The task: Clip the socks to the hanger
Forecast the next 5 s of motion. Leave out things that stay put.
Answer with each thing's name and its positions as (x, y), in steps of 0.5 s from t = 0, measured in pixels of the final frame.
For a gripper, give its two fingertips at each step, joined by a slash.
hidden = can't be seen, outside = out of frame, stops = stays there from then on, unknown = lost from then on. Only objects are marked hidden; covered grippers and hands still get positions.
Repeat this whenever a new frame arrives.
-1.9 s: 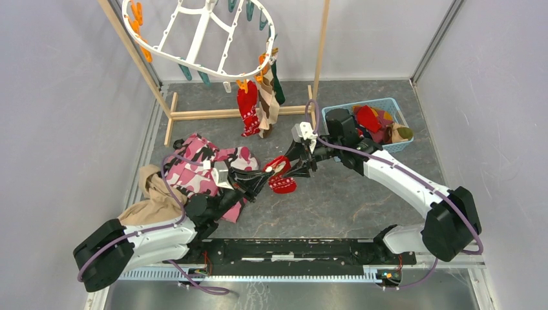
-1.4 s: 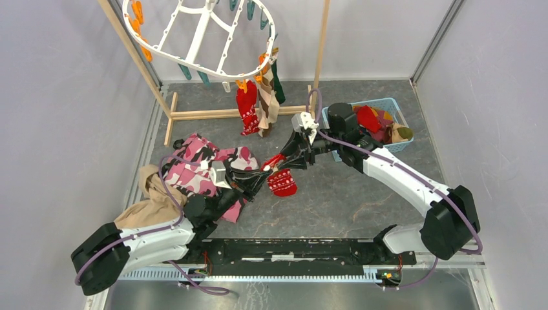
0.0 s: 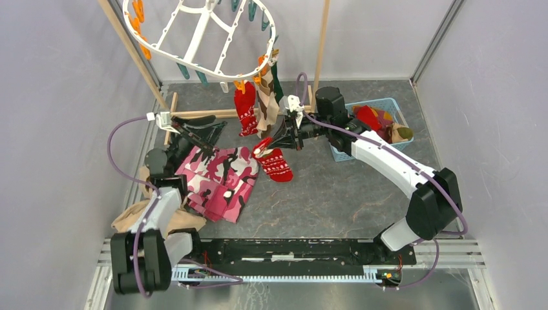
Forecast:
white round clip hanger: (200, 18) (200, 18) (200, 18) (200, 17) (199, 16) (198, 15) (198, 13) (198, 12) (198, 12) (203, 11) (209, 11)
red patterned sock: (246, 110) (245, 110) (245, 110) (246, 109) (250, 108) (254, 107) (257, 105) (260, 104) (260, 104) (263, 103) (266, 104)
beige and brown sock: (266, 102) (266, 102) (266, 101) (267, 101) (268, 101) (270, 99) (272, 97) (274, 96) (274, 96) (277, 95) (280, 94)
dark green sock: (277, 83) (276, 82) (276, 81) (276, 81) (275, 78) (270, 70) (264, 60) (260, 51) (261, 52) (267, 51) (273, 52)
robot's left gripper: (215, 115)/(225, 121) (209, 99)/(216, 104) (224, 86)/(229, 96) (224, 85)/(230, 96) (225, 83)/(234, 98) (222, 81)/(234, 96) (230, 78)/(244, 94) (233, 72)/(247, 87) (238, 67)/(249, 80) (239, 66)/(249, 78) (243, 66)/(252, 77)

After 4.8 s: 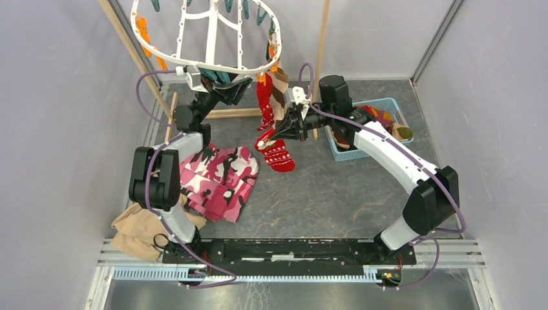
red patterned sock: (275, 152) (276, 152) (277, 151) (278, 150) (279, 148) (275, 139) (264, 125) (265, 115) (263, 113) stops
white round clip hanger: (206, 11) (213, 12) (215, 11) (213, 12) (213, 12) (214, 12) (217, 11) stops
dark green sock: (271, 51) (279, 54) (281, 55) (274, 56) (271, 56) (275, 55) (280, 53) stops
robot's right gripper: (270, 137)/(270, 137) (271, 136)/(271, 136) (273, 134)/(273, 134) (275, 133)/(275, 133) (275, 134)/(275, 134) (273, 116)/(273, 116) (261, 103)/(261, 103) (263, 93)/(263, 93) (262, 89)/(262, 89) (261, 84)/(261, 84) (260, 84)/(260, 84)

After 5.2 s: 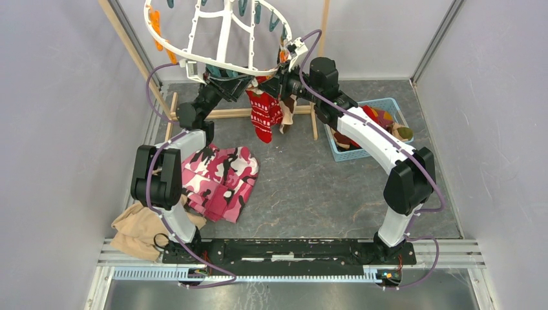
robot's left gripper: (250, 67)/(253, 74) (246, 68)/(250, 76) (244, 69)/(248, 77) (244, 70)/(248, 78) (249, 68)/(253, 77) (251, 66)/(255, 75) (256, 70)/(259, 77) (259, 69)/(263, 76) (263, 71)/(264, 75) stops
robot's right gripper: (260, 85)/(260, 84) (262, 87)/(263, 87) (264, 92)/(266, 91) (262, 97)/(263, 96) (261, 98)/(262, 97) (263, 97)/(263, 96) (263, 96)/(264, 95) (264, 96)/(264, 95) (263, 95)/(264, 95) (266, 92)/(267, 92) (266, 88)/(267, 88)

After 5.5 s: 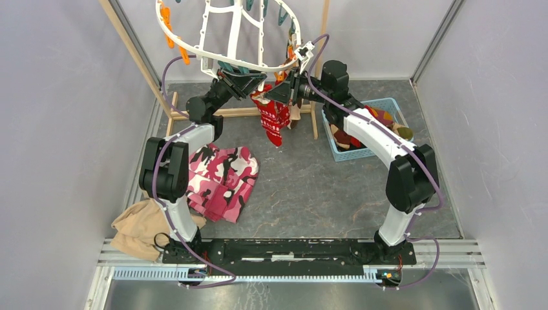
red patterned sock: (271, 116) (272, 117) (272, 118) (273, 119) (273, 120) (273, 120) (273, 119) (275, 115) (279, 113) (282, 121) (284, 127)
white round clip hanger: (229, 9) (229, 9) (230, 9) (230, 9) (231, 9) (231, 9) (231, 9) (232, 9) (235, 9) (240, 9) (244, 9)
dark green sock: (289, 51) (290, 51) (291, 51) (291, 51) (292, 51) (292, 51) (292, 51) (293, 51) (296, 52) (302, 54) (307, 55)
robot's right gripper: (265, 94)/(265, 94) (265, 98)/(265, 98) (264, 99)/(264, 99) (265, 102)/(265, 102) (274, 96)/(274, 96) (269, 99)/(269, 99) (268, 98)/(268, 98) (268, 95)/(268, 95) (271, 89)/(271, 89) (280, 104)/(280, 104) (282, 103)/(282, 103)

